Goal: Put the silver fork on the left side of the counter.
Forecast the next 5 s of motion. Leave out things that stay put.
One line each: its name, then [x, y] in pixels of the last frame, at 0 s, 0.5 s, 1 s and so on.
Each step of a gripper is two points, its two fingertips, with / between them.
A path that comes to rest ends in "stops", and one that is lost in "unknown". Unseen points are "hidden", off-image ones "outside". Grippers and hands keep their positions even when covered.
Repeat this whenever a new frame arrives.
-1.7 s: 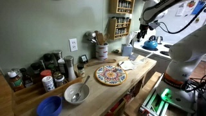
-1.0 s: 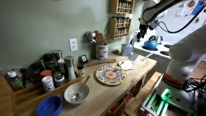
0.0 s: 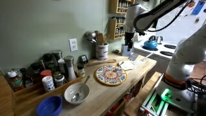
silver fork: [118, 66] [118, 66] [118, 66] [118, 66] [118, 66] [118, 66] [118, 66] [118, 66] [119, 66] [118, 65] [114, 62]
gripper: [126, 45]/[128, 51] [122, 47]/[127, 52] [121, 48]/[127, 53] [118, 54]/[126, 57] [117, 59]/[126, 62] [116, 62]/[125, 64] [116, 63]/[123, 65] [118, 65]/[121, 66] [119, 66]/[120, 66] [118, 65]/[119, 65] [113, 62]/[114, 62]

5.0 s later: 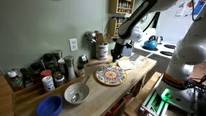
silver fork: [114, 62] [112, 61] [111, 64] [111, 67] [110, 67] [105, 69] [102, 72] [100, 76] [101, 80] [102, 82] [102, 83]
gripper: [113, 62]/[114, 62] [112, 61]/[112, 62] [116, 66]/[117, 66] [111, 69]/[111, 70] [110, 69]/[111, 69] [106, 70]/[106, 70] [101, 73]/[101, 74] [102, 78]/[101, 78] [102, 82]/[102, 82] [103, 84]/[102, 84] [103, 85]/[102, 86]

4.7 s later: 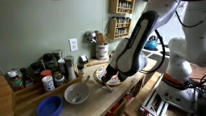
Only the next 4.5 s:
gripper: [104, 84]/[103, 85] [102, 85]/[101, 86] [100, 85]/[98, 87] [102, 83]/[95, 89] [103, 84]/[95, 91] [102, 82]/[94, 88] [108, 77]/[100, 84] [107, 70]/[100, 76] [115, 55]/[115, 58] [131, 41]/[138, 39]

